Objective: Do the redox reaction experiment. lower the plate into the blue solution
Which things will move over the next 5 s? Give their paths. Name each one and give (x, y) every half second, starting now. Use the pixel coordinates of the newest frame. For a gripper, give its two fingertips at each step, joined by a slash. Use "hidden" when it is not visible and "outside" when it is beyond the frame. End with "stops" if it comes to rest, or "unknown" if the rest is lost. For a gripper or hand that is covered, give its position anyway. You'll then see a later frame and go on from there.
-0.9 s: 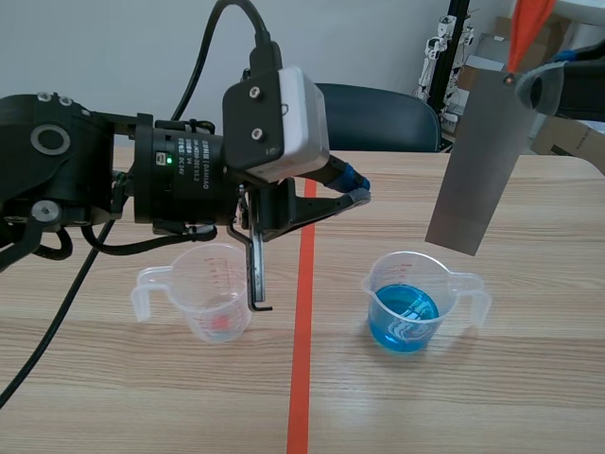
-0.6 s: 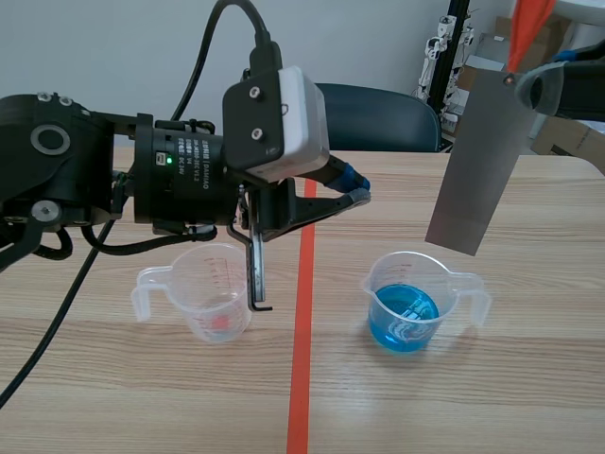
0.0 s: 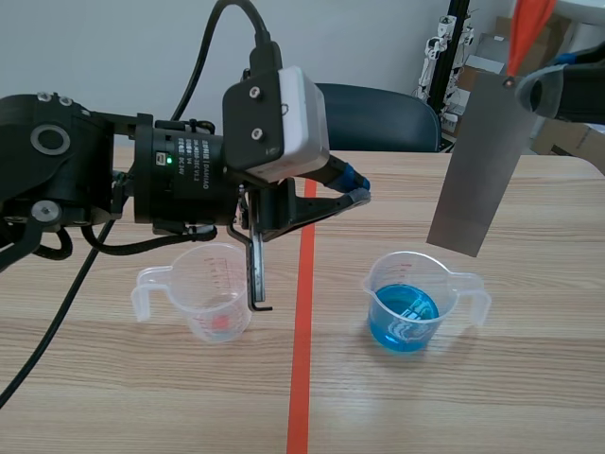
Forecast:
metal plate with orange ribbon: (482, 159) (482, 159) (482, 159) (476, 155) (446, 173) (449, 182) (438, 211) (426, 238) (417, 254) (414, 262) (411, 269)
robot's left gripper: (362, 197)/(362, 197) (359, 221)/(359, 221) (287, 234)/(287, 234) (214, 280)/(214, 280) (147, 398)/(147, 398) outside outside outside (128, 411)/outside (131, 412)/outside (132, 413)/outside
robot's right gripper: (535, 83)/(535, 83) (535, 83)/(535, 83) (535, 83)/(535, 83) (527, 83)/(527, 83) (487, 110)/(487, 110) (487, 125)/(487, 124) (467, 172)/(467, 172) (458, 189)/(458, 189) (434, 209)/(434, 208) (428, 231)/(428, 230) (429, 237)/(429, 236)

